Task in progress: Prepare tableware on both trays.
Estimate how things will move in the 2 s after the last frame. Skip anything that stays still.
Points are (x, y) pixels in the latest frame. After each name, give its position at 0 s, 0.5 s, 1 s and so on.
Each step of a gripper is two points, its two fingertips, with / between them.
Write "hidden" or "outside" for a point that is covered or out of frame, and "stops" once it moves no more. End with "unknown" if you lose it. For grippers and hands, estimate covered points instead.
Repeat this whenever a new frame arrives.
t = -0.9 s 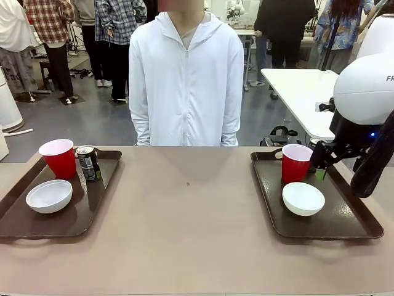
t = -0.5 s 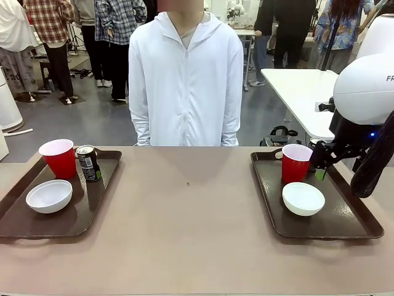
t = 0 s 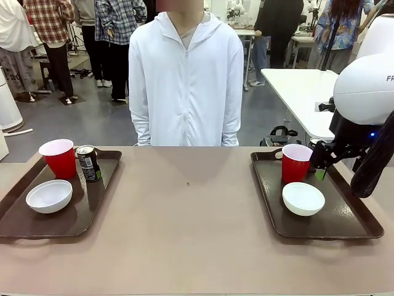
robot's right gripper: (355, 174)/(320, 178) (364, 161)/(332, 149) outside outside outside

